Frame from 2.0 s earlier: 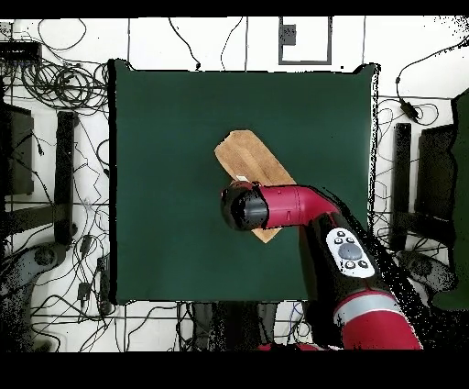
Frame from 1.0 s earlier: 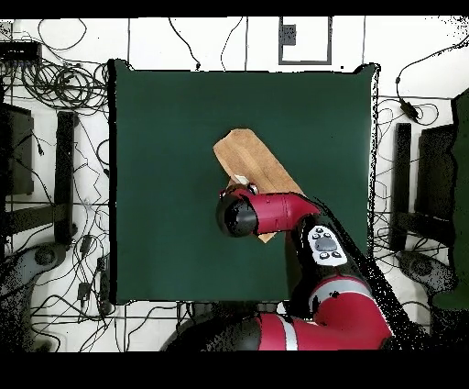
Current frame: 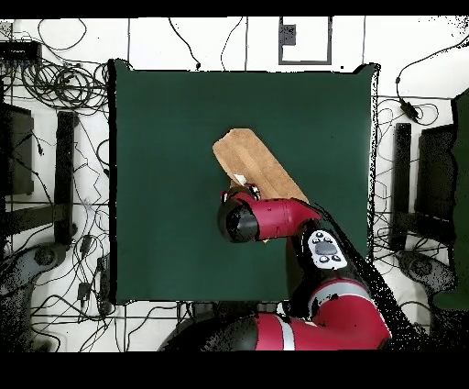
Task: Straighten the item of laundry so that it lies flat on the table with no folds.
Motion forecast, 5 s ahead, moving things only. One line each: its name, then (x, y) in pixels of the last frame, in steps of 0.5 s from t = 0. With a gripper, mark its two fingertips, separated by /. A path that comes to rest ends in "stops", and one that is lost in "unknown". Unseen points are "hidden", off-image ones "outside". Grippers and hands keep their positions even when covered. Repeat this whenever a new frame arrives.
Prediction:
tan towel: (259, 183) (259, 183) (260, 183) (264, 183) (271, 184) (275, 184) (277, 183) (277, 183) (272, 185) stops
gripper: (243, 187)/(244, 187) (244, 187)/(244, 187) (244, 187)/(244, 187) (248, 186)/(248, 186) (258, 187)/(259, 187) (269, 189)/(269, 189) (272, 187)/(272, 187) (271, 188)/(272, 188) (265, 192)/(280, 192) (266, 204)/(282, 205) (266, 195)/(282, 195)

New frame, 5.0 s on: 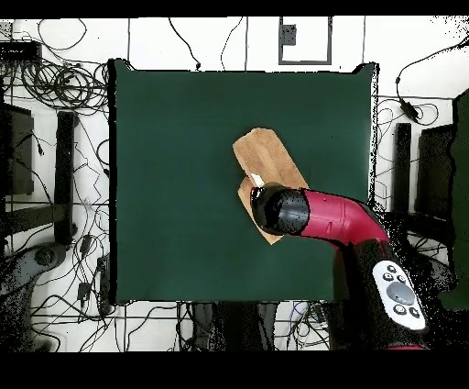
gripper: (267, 193)/(282, 193) (267, 189)/(283, 189) (266, 189)/(281, 190) (256, 199)/(270, 199) (252, 200)/(265, 199) (252, 199)/(265, 198) (252, 199)/(265, 198) (256, 198)/(261, 198) (258, 198)/(262, 197) (255, 198)/(268, 197) (255, 198)/(268, 197)

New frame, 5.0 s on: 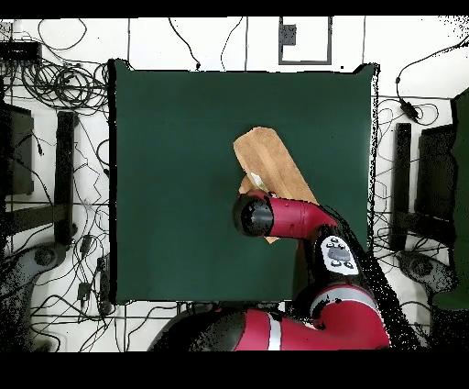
tan towel: (273, 184) (273, 184) (273, 184) (273, 184) (278, 183) (284, 185) (288, 186) (289, 186) (289, 190) (293, 198) (297, 201)
gripper: (255, 198)/(268, 197) (255, 198)/(268, 197) (261, 197)/(262, 197) (261, 197)/(262, 197) (267, 197)/(267, 197) (278, 200)/(279, 200) (285, 200)/(286, 200) (286, 199)/(286, 199) (286, 204)/(287, 204) (293, 214)/(293, 214) (301, 211)/(301, 211)

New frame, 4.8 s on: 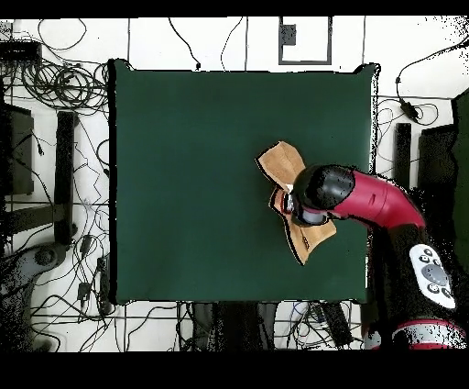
tan towel: (296, 202) (299, 200) (299, 199) (299, 203) (302, 205) (306, 202) (306, 196) (308, 179) (292, 172) (251, 168) (231, 165)
gripper: (297, 213)/(297, 213) (302, 210)/(302, 210) (302, 208)/(303, 208) (304, 212)/(304, 212) (310, 214)/(310, 214) (315, 211)/(315, 211) (315, 206)/(316, 206) (317, 187)/(318, 187) (289, 182)/(289, 182) (245, 176)/(245, 176) (224, 174)/(224, 174)

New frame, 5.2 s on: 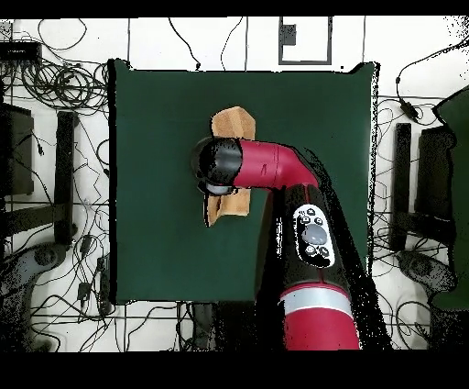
tan towel: (229, 164) (226, 163) (226, 165) (221, 168) (222, 161) (221, 142) (221, 139) (228, 148) (234, 154) (237, 158) (240, 159)
gripper: (224, 173)/(224, 173) (224, 172)/(225, 172) (227, 172)/(227, 173) (223, 175)/(224, 176) (222, 171)/(222, 171) (221, 152)/(221, 152) (220, 149)/(220, 149) (229, 163)/(230, 163) (238, 175)/(238, 175) (241, 179)/(242, 179) (248, 180)/(248, 180)

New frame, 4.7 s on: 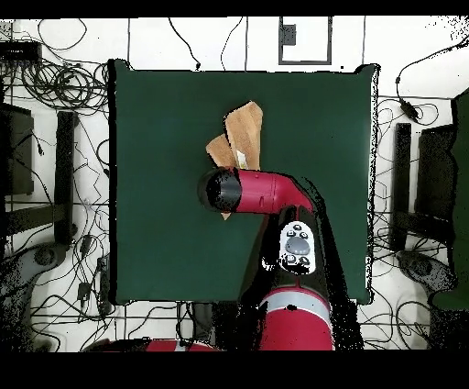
gripper: (244, 180)/(245, 180) (250, 180)/(250, 180) (254, 180)/(254, 180) (252, 177)/(263, 179) (251, 175)/(266, 178) (252, 175)/(267, 178) (265, 172)/(280, 175) (272, 170)/(287, 174) (266, 166)/(280, 170) (259, 168)/(272, 172) (255, 177)/(267, 181)

